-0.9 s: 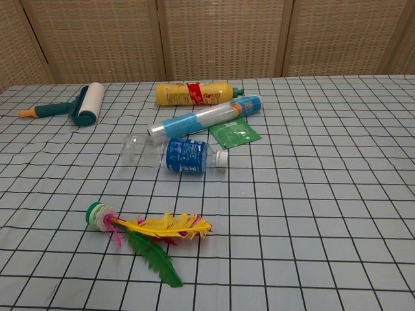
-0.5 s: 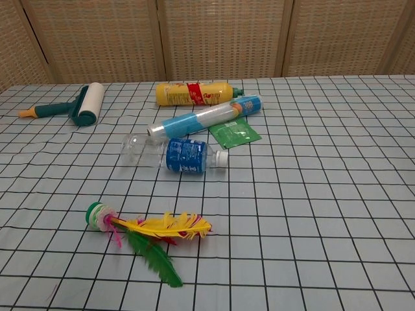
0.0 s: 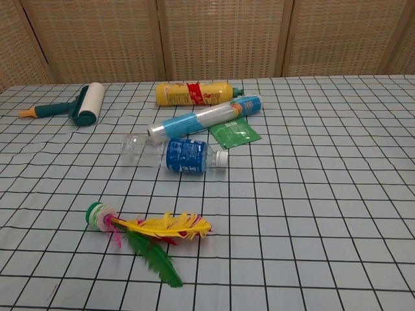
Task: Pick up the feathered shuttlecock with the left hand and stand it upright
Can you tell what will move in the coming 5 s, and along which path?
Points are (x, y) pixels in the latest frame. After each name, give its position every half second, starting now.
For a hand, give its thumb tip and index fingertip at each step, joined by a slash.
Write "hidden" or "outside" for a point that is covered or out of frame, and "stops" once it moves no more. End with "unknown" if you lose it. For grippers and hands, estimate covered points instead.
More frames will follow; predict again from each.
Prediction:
feathered shuttlecock: (147, 234) (147, 234) (147, 234) (147, 234) (147, 234) (148, 231) (143, 203) (126, 152) (86, 131) (81, 141) (77, 148)
left robot hand: outside (0, 178)/(41, 137) (82, 211)/(113, 171) (129, 235)/(153, 202) (135, 240)/(150, 214) (138, 240)/(142, 220) (133, 212)/(141, 194) (112, 177)/(124, 162) (80, 155)/(87, 146) (81, 170)/(81, 145) (67, 168)/(67, 120)

